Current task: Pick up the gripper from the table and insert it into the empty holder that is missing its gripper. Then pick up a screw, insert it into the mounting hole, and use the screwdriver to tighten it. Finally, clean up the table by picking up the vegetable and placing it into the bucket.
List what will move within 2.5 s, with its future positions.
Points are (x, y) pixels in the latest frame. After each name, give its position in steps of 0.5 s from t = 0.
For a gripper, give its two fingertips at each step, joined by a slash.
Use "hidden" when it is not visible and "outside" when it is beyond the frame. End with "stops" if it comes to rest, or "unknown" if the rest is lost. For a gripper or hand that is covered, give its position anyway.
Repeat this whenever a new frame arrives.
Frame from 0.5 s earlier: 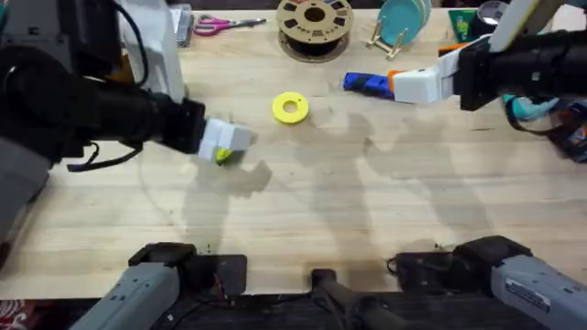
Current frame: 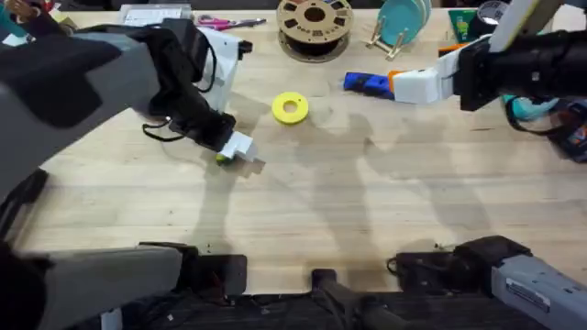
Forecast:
yellow and green toy corn: (230, 149) (230, 149) (221, 119) (146, 69) (121, 66) (132, 82)
left gripper: (256, 159)/(209, 129) (243, 156)/(218, 138) (229, 123)/(210, 110) (160, 70)/(134, 63) (138, 59)/(97, 58) (153, 65)/(91, 67)

